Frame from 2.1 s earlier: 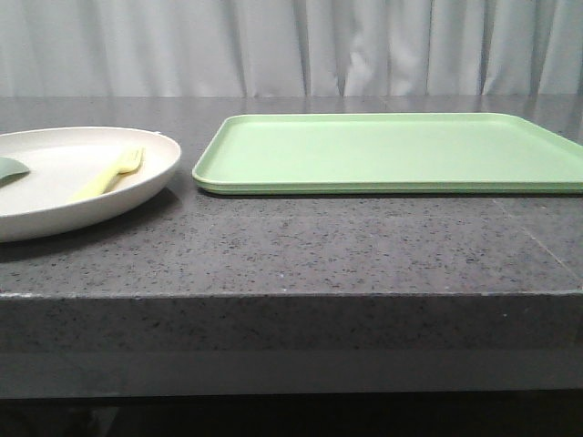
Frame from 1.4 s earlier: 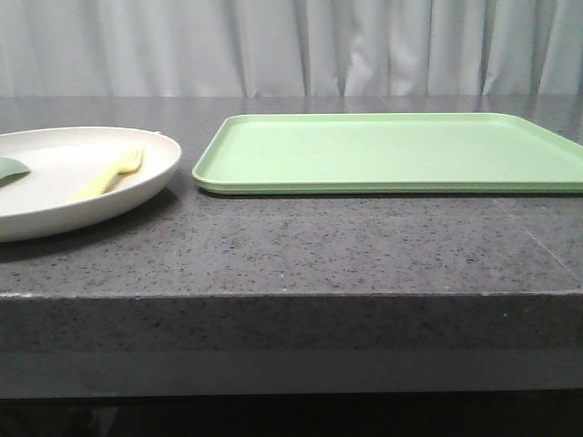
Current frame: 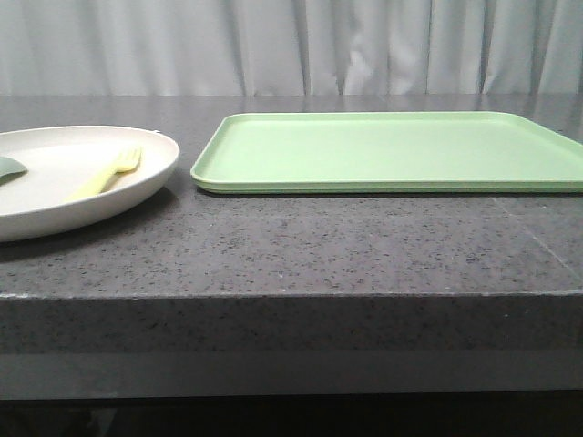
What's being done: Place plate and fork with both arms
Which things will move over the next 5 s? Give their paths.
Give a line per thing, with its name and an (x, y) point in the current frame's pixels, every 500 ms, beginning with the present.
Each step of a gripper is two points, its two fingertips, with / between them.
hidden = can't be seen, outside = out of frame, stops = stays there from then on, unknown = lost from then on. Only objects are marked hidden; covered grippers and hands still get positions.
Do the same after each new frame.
pale pink plate: (66, 181) (66, 181) (66, 181) (66, 181) (66, 181) (66, 181) (66, 181) (66, 181) (66, 181) (66, 181) (83, 164)
yellow fork: (107, 175) (107, 175) (107, 175) (107, 175) (107, 175) (107, 175) (107, 175) (107, 175) (107, 175) (107, 175) (128, 158)
grey-green spoon: (5, 170) (5, 170) (5, 170) (5, 170) (5, 170) (5, 170) (5, 170) (6, 170) (7, 169) (8, 169) (27, 153)

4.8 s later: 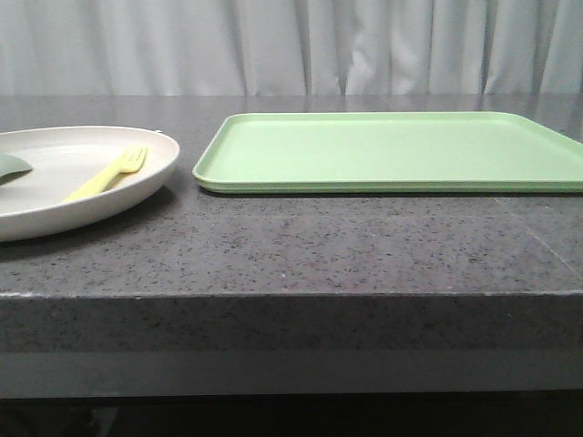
pale pink plate: (66, 181) (105, 141) (145, 101) (211, 74) (368, 99) (400, 124) (399, 132) (398, 136) stops
yellow fork: (107, 175) (157, 136) (207, 98) (276, 73) (417, 100) (443, 129) (441, 136) stops
grey-green spoon: (8, 168) (52, 133) (96, 98) (162, 76) (312, 101) (343, 125) (343, 133) stops
robot's left gripper: outside outside outside (112, 91)/(114, 89) (285, 112)/(287, 111) (309, 148)/(311, 146) (307, 150)/(309, 149) (300, 142)/(332, 125) (290, 65)/(315, 54) (288, 52)/(288, 52) outside

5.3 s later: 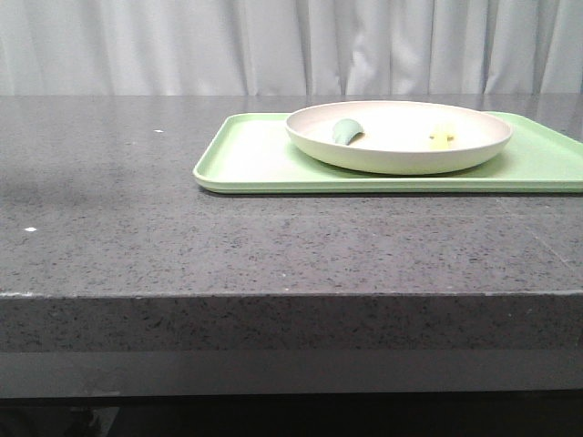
yellow fork: (440, 139) (440, 139) (440, 139) (440, 139) (440, 139) (440, 139) (452, 122) (480, 83) (508, 48) (533, 117) (530, 138)
robot's right gripper: outside outside outside outside (448, 98)/(511, 110) (431, 161)/(491, 168) (449, 164)/(479, 167) (456, 161)/(465, 162) (537, 70)/(548, 72) (567, 148)/(577, 149) (559, 151)/outside

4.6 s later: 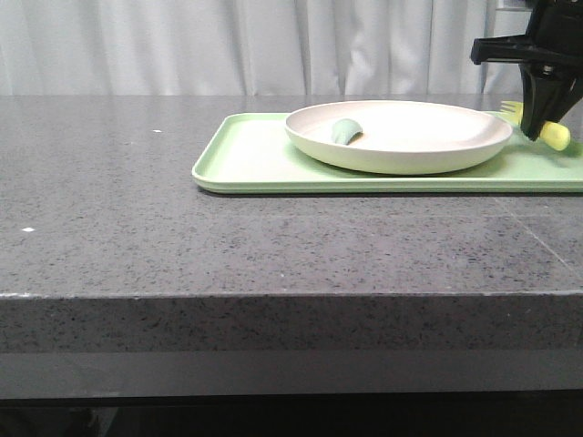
yellow fork: (537, 126) (529, 140) (523, 151) stops
robot's right gripper: (566, 150)/(576, 151) (559, 150)/outside outside outside outside outside stops

